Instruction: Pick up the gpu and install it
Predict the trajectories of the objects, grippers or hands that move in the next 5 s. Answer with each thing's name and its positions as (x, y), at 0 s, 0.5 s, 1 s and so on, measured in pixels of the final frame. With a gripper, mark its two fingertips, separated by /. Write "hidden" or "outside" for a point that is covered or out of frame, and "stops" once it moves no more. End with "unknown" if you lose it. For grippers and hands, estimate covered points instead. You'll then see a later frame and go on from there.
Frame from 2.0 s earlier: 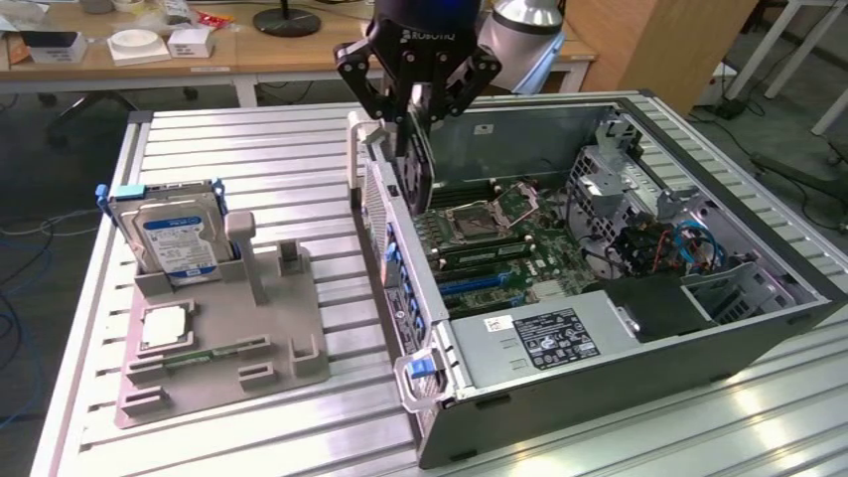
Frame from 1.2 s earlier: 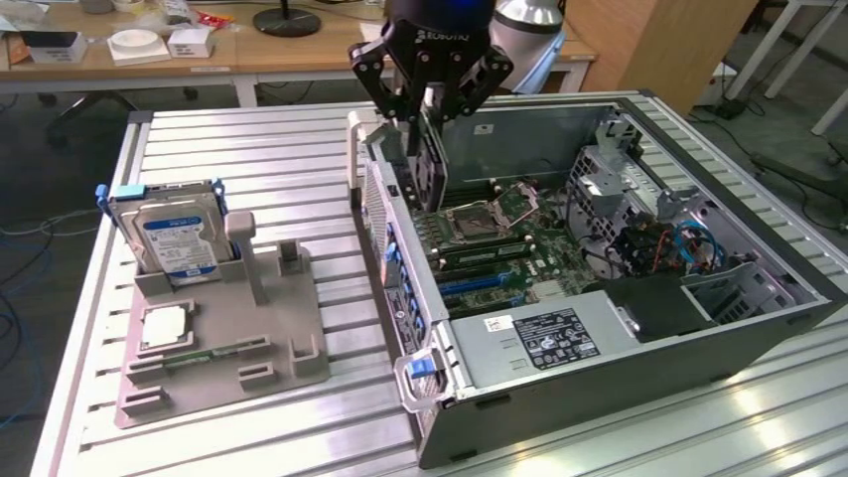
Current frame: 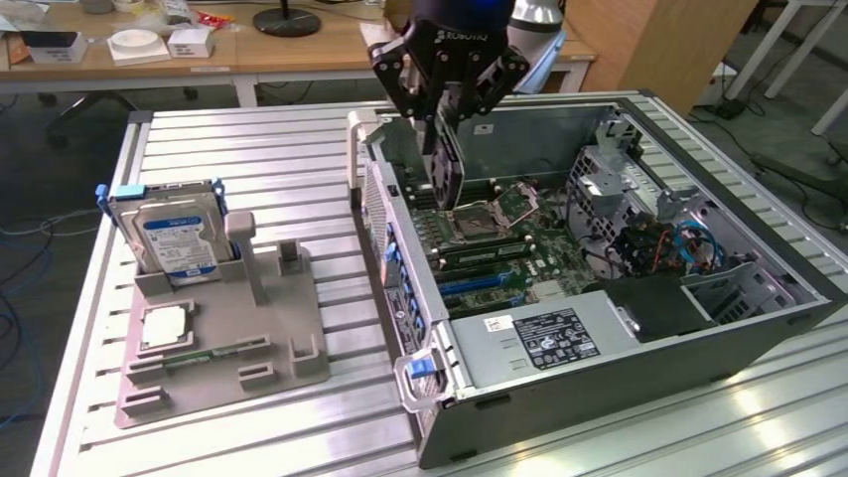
graphics card: (447, 144) (453, 144) (459, 143) (465, 142) (470, 142) (474, 142) (476, 141) (480, 140) (485, 140) (492, 140) (498, 139)
gripper: (442, 151)/(425, 152) (448, 150)/(431, 151) (454, 150)/(437, 151) (461, 149)/(444, 150) (466, 149)/(449, 149) (470, 148)/(454, 149) (473, 148)/(457, 149) (477, 148)/(460, 148) (482, 147)/(466, 148) (488, 147)/(472, 147) (495, 146)/(480, 147)

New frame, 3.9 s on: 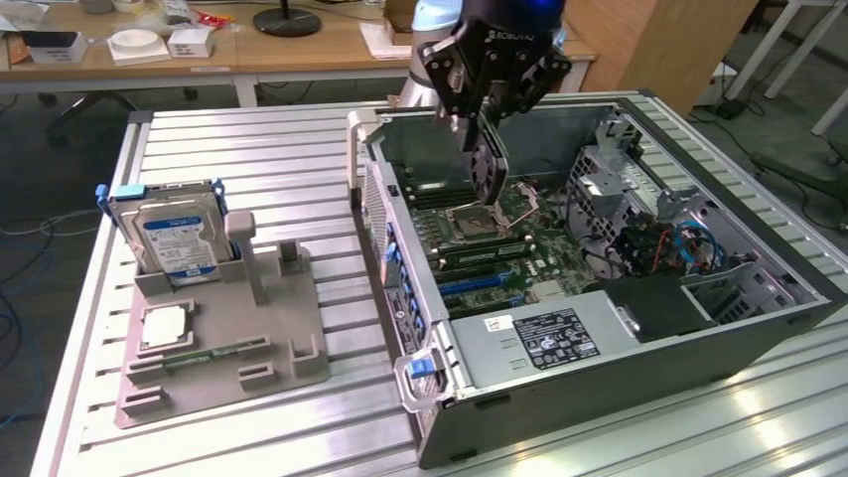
graphics card: (484, 140) (490, 140) (497, 139) (503, 138) (510, 138) (518, 138) (526, 137) (535, 136) (543, 136) (549, 136) (555, 135)
gripper: (481, 147)/(464, 148) (486, 147)/(470, 147) (494, 146)/(478, 147) (501, 145)/(485, 146) (508, 145)/(493, 146) (516, 144)/(501, 145) (525, 143)/(510, 144) (535, 143)/(520, 143) (543, 142)/(528, 143) (547, 142)/(533, 143) (555, 142)/(542, 143)

